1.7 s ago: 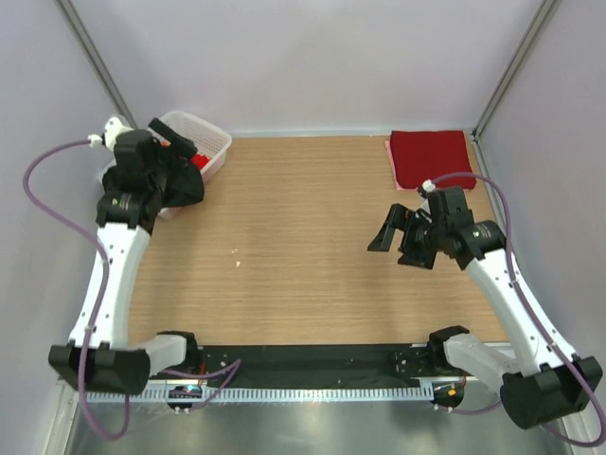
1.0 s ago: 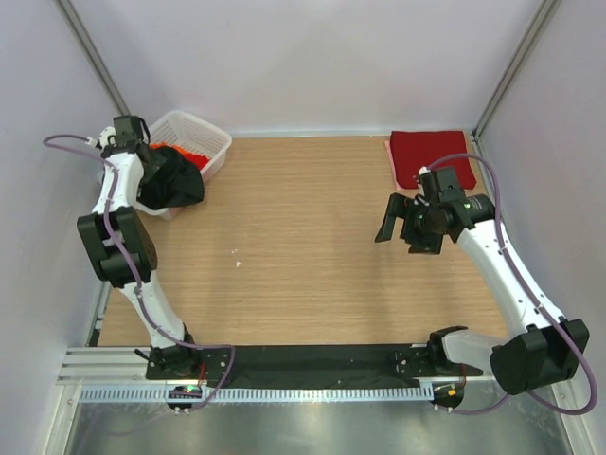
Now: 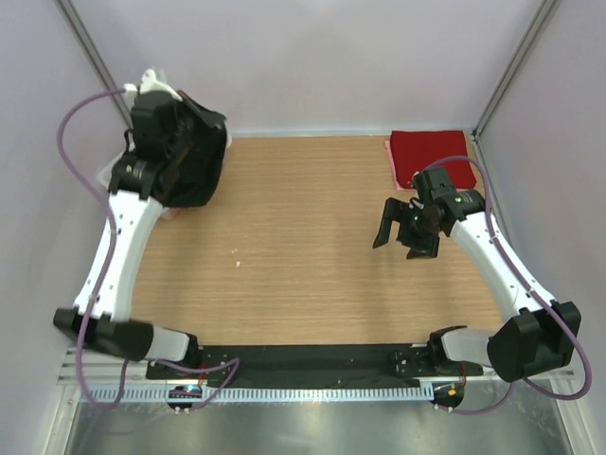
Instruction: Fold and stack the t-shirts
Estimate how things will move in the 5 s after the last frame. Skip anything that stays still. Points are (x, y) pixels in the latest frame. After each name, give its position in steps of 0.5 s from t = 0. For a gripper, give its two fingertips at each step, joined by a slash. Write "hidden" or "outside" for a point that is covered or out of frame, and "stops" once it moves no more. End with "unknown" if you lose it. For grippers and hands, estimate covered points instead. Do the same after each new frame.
black t-shirt: (186, 159) (283, 265) (287, 268) (287, 268) (287, 268) (287, 268) (287, 268) (286, 265) (282, 248) (291, 249) (298, 266)
robot's left gripper: (219, 116)/(219, 116) (280, 234)/(303, 226) (248, 242)/(270, 236) (226, 257)/(246, 246) (235, 257)/(253, 245) (238, 266)/(251, 258) (231, 261)/(249, 247) (239, 257)/(248, 250) (242, 221)/(242, 221) (224, 166)/(224, 166) (234, 242)/(234, 242)
robot's right gripper: (376, 245)/(407, 256) (372, 250)/(403, 260) (339, 270)/(366, 274) (320, 262)/(349, 264) (322, 247)/(336, 249) (320, 250)/(331, 251) (320, 250)/(331, 251) (321, 252)/(331, 253) (326, 237)/(326, 237) (362, 195)/(362, 195) (348, 315)/(348, 315)

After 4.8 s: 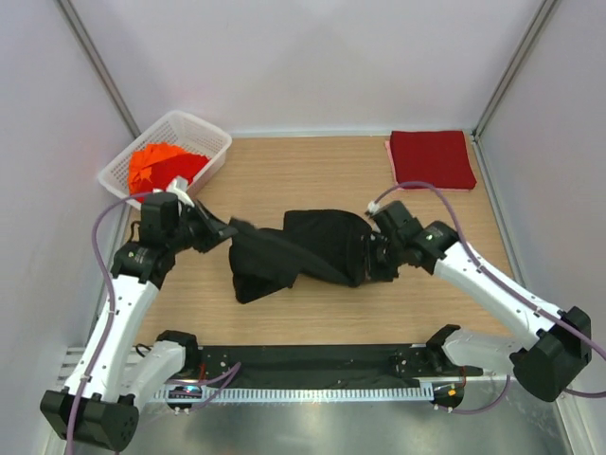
black t-shirt: (297, 251) (292, 261) (263, 232) (248, 213) (286, 232) (295, 236) (231, 220) (218, 218) (284, 255) (310, 272) (311, 272)
robot's left gripper: (235, 228)/(235, 228) (234, 209)/(234, 209) (223, 144)/(223, 144) (239, 149)/(239, 149) (266, 167)/(266, 167) (282, 191)/(282, 191) (191, 140)/(191, 140) (223, 91)/(223, 91) (361, 214)/(366, 213) (313, 201)/(335, 197) (267, 293)/(287, 286)
robot's right gripper: (357, 281)/(357, 281) (332, 299)/(332, 299) (269, 272)/(269, 272) (283, 265)/(283, 265) (337, 246)/(337, 246) (345, 227)/(345, 227) (270, 282)/(270, 282) (255, 252)/(255, 252) (364, 247)/(383, 255) (373, 244)/(395, 248) (369, 232)/(387, 234)

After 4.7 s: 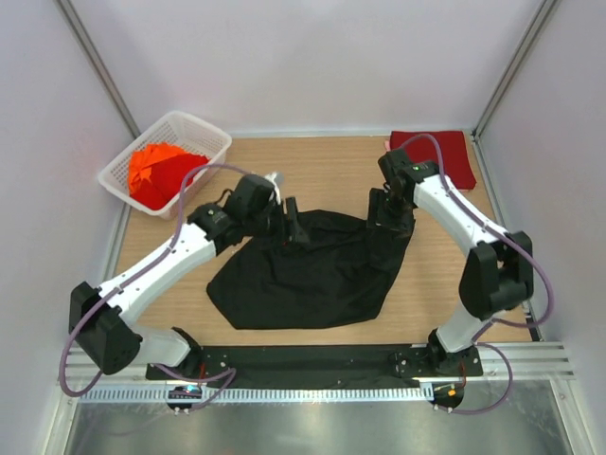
black t-shirt: (311, 272) (311, 272) (307, 256) (308, 241) (309, 238) (309, 238) (309, 238) (302, 247) (298, 252) stops
robot's left gripper: (291, 243)/(310, 240) (263, 292)/(282, 285) (244, 257)/(262, 252) (236, 219)/(260, 214) (229, 267)/(255, 259) (236, 287)/(262, 276) (262, 268)/(262, 268) (251, 243)/(251, 243) (271, 195)/(293, 190) (252, 251)/(273, 245) (254, 239)/(277, 230)
robot's right gripper: (370, 235)/(391, 239) (371, 233)/(388, 234) (365, 233)/(379, 234) (359, 227)/(375, 228) (367, 229)/(371, 230) (376, 230)/(376, 230) (384, 229)/(384, 229) (398, 223)/(398, 223) (385, 229)/(385, 229) (340, 255)/(349, 255) (304, 246)/(313, 246)

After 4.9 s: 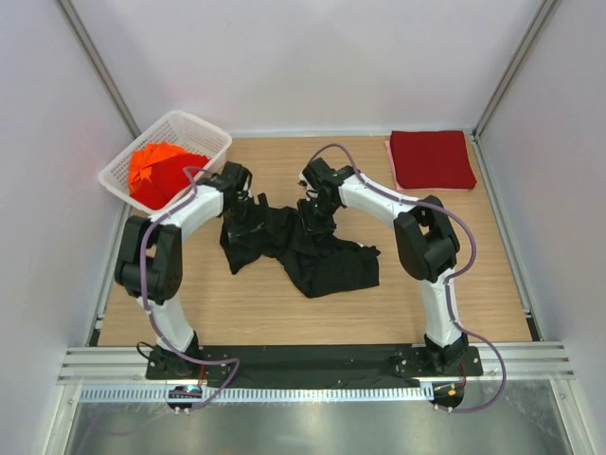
black t-shirt: (299, 251) (305, 253) (309, 259) (309, 259) (309, 259) (309, 259) (309, 259) (311, 259) (313, 259) (315, 250) (319, 227)
robot's left gripper: (252, 245)/(276, 234) (235, 229)/(258, 225) (226, 230)/(247, 226) (255, 251)/(273, 244) (265, 247)/(278, 241) (270, 245)/(275, 242) (270, 239)/(270, 239) (250, 248)/(250, 248) (249, 255)/(249, 255) (243, 253)/(243, 253) (226, 226)/(226, 226)
robot's right gripper: (303, 244)/(312, 244) (319, 259)/(324, 259) (323, 260)/(331, 259) (339, 237)/(351, 237) (356, 249)/(367, 250) (355, 249)/(366, 250) (354, 250)/(364, 251) (354, 248)/(368, 250) (358, 256)/(364, 256) (374, 237)/(374, 237) (422, 157)/(422, 157)

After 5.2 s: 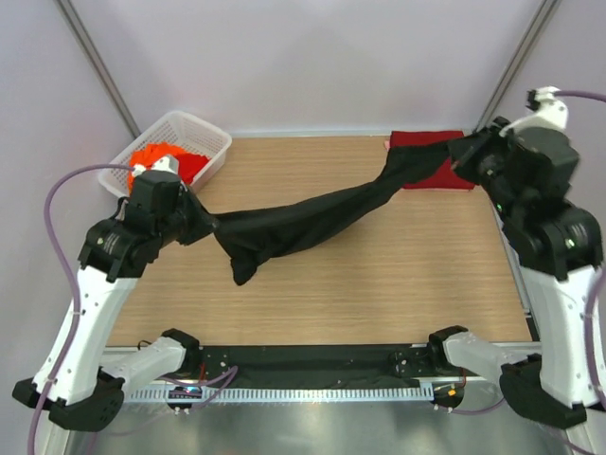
black t-shirt: (322, 212) (382, 241) (368, 286) (346, 275) (365, 270) (337, 240) (339, 207) (350, 255) (323, 269) (316, 260) (314, 251)
robot's left gripper: (218, 221)/(218, 221) (206, 230)/(206, 230) (189, 241)/(189, 241) (164, 246)/(164, 246) (144, 245)/(144, 245) (170, 171)/(170, 171) (146, 179)/(146, 179) (114, 213)/(114, 213) (197, 190)/(197, 190) (222, 189)/(222, 189) (227, 186)/(227, 186)
robot's right gripper: (454, 141)/(454, 141) (551, 172)/(551, 172) (545, 196)/(545, 196) (525, 174)/(525, 174) (554, 187)/(554, 187) (489, 92)/(489, 92) (521, 103)/(521, 103) (573, 164)/(573, 164) (441, 124)/(441, 124) (391, 139)/(391, 139) (385, 139)/(385, 139)

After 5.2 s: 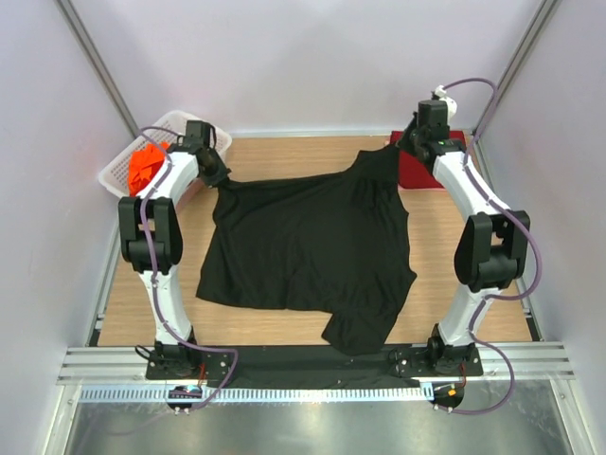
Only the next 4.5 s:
black t-shirt: (313, 247) (313, 248) (313, 257) (313, 262) (313, 263) (313, 263) (315, 259) stops
robot's left gripper: (228, 183)/(228, 183) (237, 182)/(237, 182) (231, 193)/(231, 193) (226, 208)/(226, 208) (214, 223)/(229, 215) (231, 214)/(237, 211) (221, 223)/(227, 221) (222, 220)/(235, 215) (237, 216)/(245, 213) (231, 219)/(241, 216)
robot's right gripper: (403, 141)/(403, 141) (410, 145)/(410, 145) (410, 182)/(410, 182) (408, 227)/(408, 227) (398, 227)/(412, 234) (391, 220)/(406, 226) (383, 204)/(398, 209) (371, 203)/(390, 206) (354, 226)/(364, 226) (355, 224)/(368, 224)

